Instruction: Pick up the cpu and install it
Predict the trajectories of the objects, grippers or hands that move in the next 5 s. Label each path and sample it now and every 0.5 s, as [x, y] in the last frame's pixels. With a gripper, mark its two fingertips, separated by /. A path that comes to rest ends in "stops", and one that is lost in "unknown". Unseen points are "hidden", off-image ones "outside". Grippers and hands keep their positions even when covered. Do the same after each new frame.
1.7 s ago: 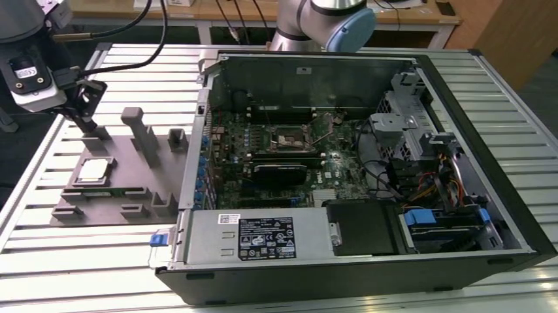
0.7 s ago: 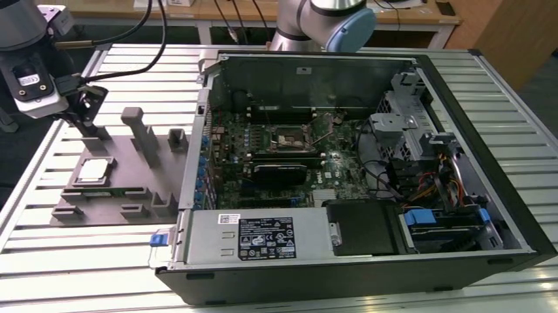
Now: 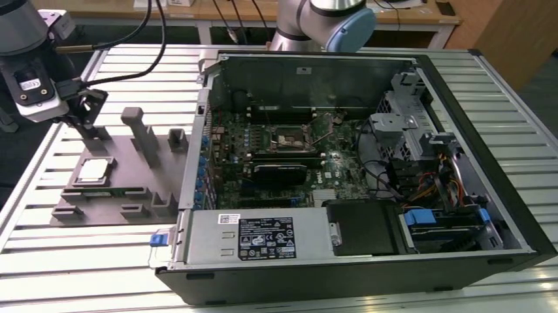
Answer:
gripper: [93, 135]/[93, 135] [93, 137]/[92, 137] [92, 139]/[92, 139] [91, 142]/[91, 142] [91, 147]/[90, 147] [90, 150]/[90, 150] [91, 153]/[90, 153] [91, 155]/[91, 155] [92, 157]/[92, 157] [92, 159]/[92, 159] [93, 161]/[93, 161]

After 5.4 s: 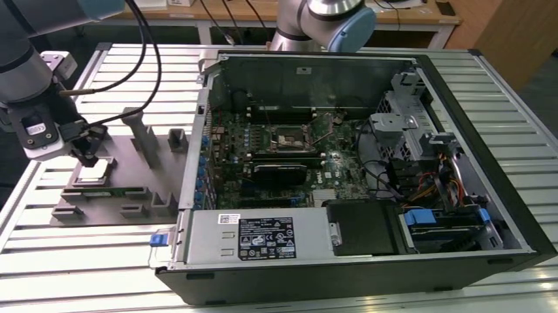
gripper: [94, 163]/[93, 163] [95, 166]/[95, 166] [95, 166]/[95, 166] [96, 167]/[96, 167] [95, 167]/[95, 167] [95, 168]/[95, 168] [95, 168]/[94, 168] [95, 168]/[94, 168] [100, 168]/[89, 168] [104, 168]/[84, 167] [108, 167]/[79, 167]

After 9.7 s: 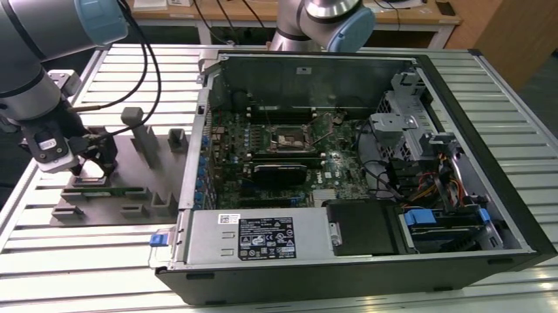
silver square CPU: [93, 170] [93, 170] [93, 170] [93, 170] [93, 169] [93, 168] [91, 166] [89, 163] [87, 160] [84, 157] [82, 154]
gripper: [111, 172]/[82, 172] [111, 171]/[82, 171] [111, 171]/[82, 171] [109, 171]/[85, 171] [108, 171]/[85, 171] [108, 170]/[84, 170] [106, 169]/[83, 169] [105, 166]/[81, 166] [103, 164]/[78, 163] [101, 161]/[76, 161] [99, 158]/[74, 158]

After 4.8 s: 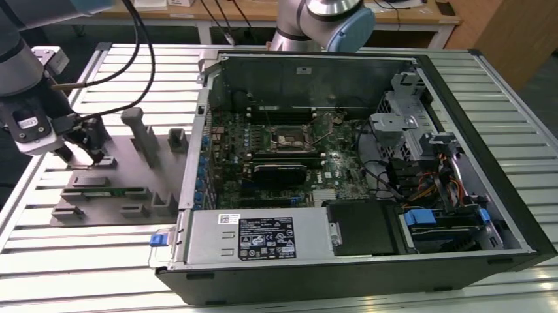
silver square CPU: [83, 156] [80, 152] [76, 148] [73, 144] [70, 140] [67, 137] [64, 133] [61, 130] [58, 126] [55, 123] [52, 119]
gripper: [100, 159]/[75, 159] [97, 156]/[72, 156] [94, 152]/[69, 152] [92, 148]/[65, 148] [89, 145]/[62, 145] [86, 141]/[60, 141] [84, 138]/[57, 138] [82, 135]/[54, 135] [79, 130]/[51, 130] [76, 127]/[47, 127] [73, 123]/[44, 123]

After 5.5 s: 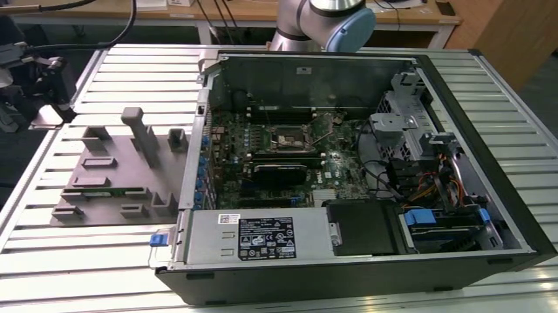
silver square CPU: [49, 116] [46, 112] [43, 108] [39, 103] [36, 99] [32, 95] [29, 90] [25, 86] [21, 81] [17, 76] [15, 72]
gripper: [71, 119]/[41, 119] [68, 115]/[38, 115] [65, 111]/[35, 111] [63, 108]/[32, 108] [60, 103]/[29, 104] [57, 99]/[25, 100] [54, 95]/[22, 95] [50, 90]/[17, 90] [46, 84]/[13, 84] [43, 79]/[9, 79] [39, 74]/[5, 74]

